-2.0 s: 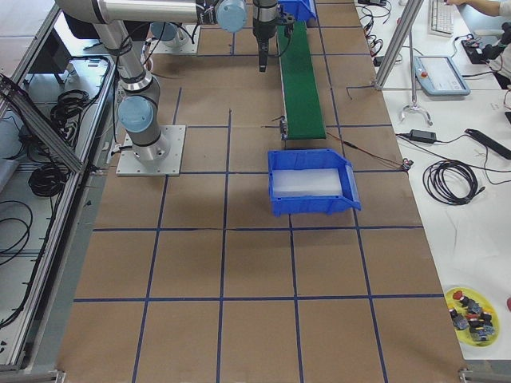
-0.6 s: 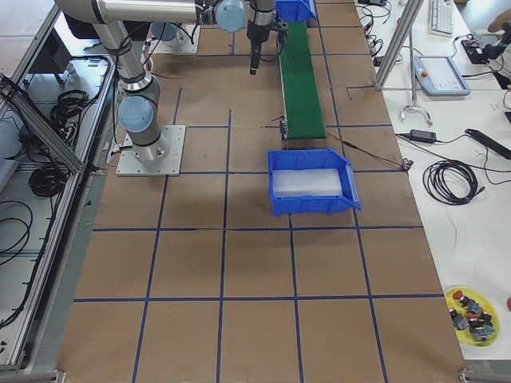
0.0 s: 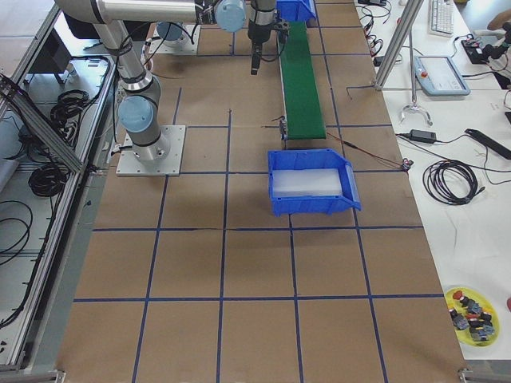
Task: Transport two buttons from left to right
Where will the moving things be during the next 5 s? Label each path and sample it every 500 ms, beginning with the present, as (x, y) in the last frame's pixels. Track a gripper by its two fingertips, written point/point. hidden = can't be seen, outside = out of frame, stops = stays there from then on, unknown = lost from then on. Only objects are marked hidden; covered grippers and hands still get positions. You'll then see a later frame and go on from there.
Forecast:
robot's left gripper: outside outside outside outside outside outside/(274, 6) (271, 7)/(272, 14) (271, 6)/(272, 14) (270, 8)/(271, 11) outside outside

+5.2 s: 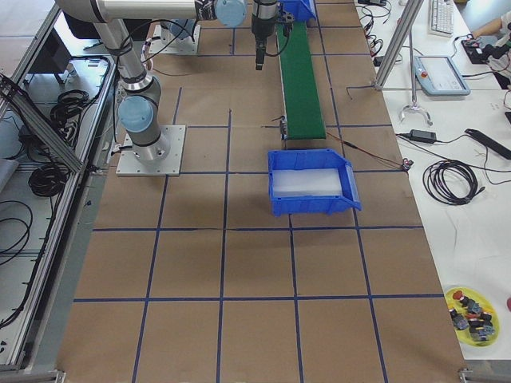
yellow-capped push button: hidden hidden (296, 17) (296, 21) (295, 27) (295, 33) (295, 35) (295, 38) (296, 41) (296, 44) (296, 47)
robot's left gripper: outside outside (292, 10)/(293, 15) (294, 27)/(295, 32) (293, 31)/(293, 35) (292, 28)/(293, 36) (295, 11)/(297, 21) outside outside outside outside

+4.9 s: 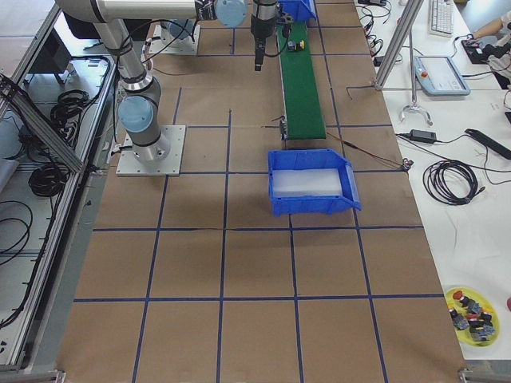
yellow-capped push button: (296, 46) (296, 49) (297, 52) (297, 55) (297, 58) (298, 61) (298, 64) (299, 67) (299, 70) (300, 73) (300, 76)
robot's left gripper: outside outside outside outside/(296, 1) outside/(293, 8) (291, 3)/(292, 11) (291, 5)/(292, 13) (291, 8)/(291, 11) outside/(291, 3) outside outside
robot's right gripper: (259, 55)/(257, 70) (259, 55)/(258, 70) (259, 55)/(258, 70) (259, 55)/(258, 70) (260, 55)/(258, 70) (260, 55)/(258, 70) (260, 55)/(259, 71) (272, 57)/(271, 72) (279, 61)/(278, 76) (287, 68)/(286, 84) (298, 77)/(298, 93)

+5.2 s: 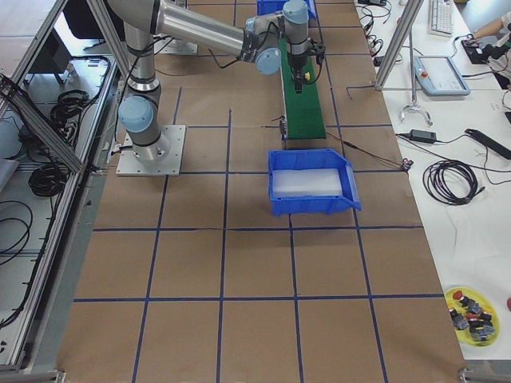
yellow-capped push button: (300, 77) (301, 80) (302, 83) (302, 86) (302, 89) (303, 93) (304, 96) (304, 99) (305, 102) (308, 101) (320, 107)
robot's left gripper: outside outside (288, 12)/(289, 16) (289, 19)/(290, 23) (290, 25)/(291, 29) (292, 18)/(294, 27) (290, 1)/(291, 10) outside outside stops
robot's right gripper: (299, 77)/(299, 93) (300, 78)/(300, 94) (300, 80)/(300, 96) (300, 82)/(300, 99) (302, 83)/(301, 100) (304, 85)/(304, 101) (308, 89)/(307, 105) (305, 91)/(304, 107) (298, 97)/(298, 109) (302, 98)/(302, 105) (312, 98)/(312, 105)

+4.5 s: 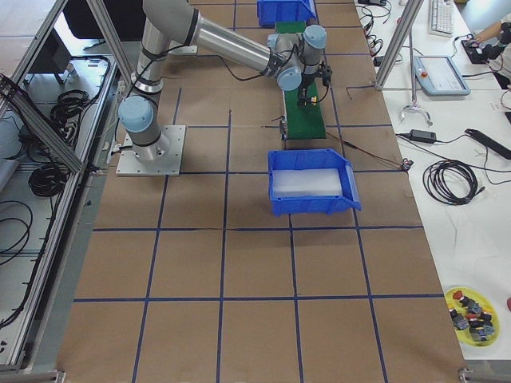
yellow-capped push button: (307, 101) (319, 107) (330, 114) (321, 149) (312, 173) (304, 177) (296, 181) stops
red-capped push button: hidden hidden hidden hidden (294, 48) (294, 51) (295, 54) (295, 56) (295, 59) (296, 62) (297, 65)
robot's right gripper: (302, 98)/(302, 105) (312, 98)/(311, 105) (322, 120)/(324, 129) (312, 157)/(316, 166) (298, 176)/(301, 185) (290, 180)/(293, 189) (286, 180)/(288, 189) (286, 175)/(291, 191) (297, 169)/(302, 187) (311, 141)/(318, 161) (315, 105)/(317, 124)

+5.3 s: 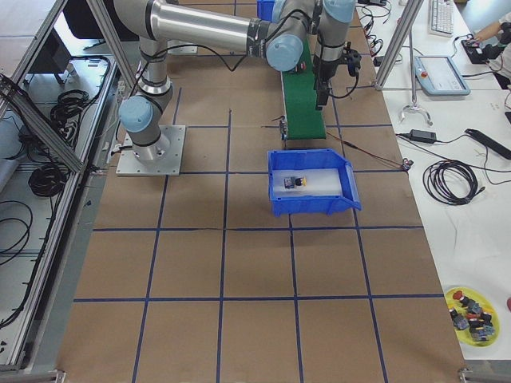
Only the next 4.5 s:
red-capped push button: (297, 67) (297, 71) (298, 74) (298, 78) (299, 81) (299, 84) (300, 88) (300, 92) (301, 95) (301, 98)
robot's right gripper: (316, 81)/(318, 99) (308, 64)/(310, 80) (300, 72)/(301, 88) (300, 79)/(299, 95) (301, 82)/(299, 99) (305, 83)/(303, 99) (309, 83)/(308, 100) (308, 79)/(308, 95) (299, 83)/(299, 99) (298, 89)/(297, 104)

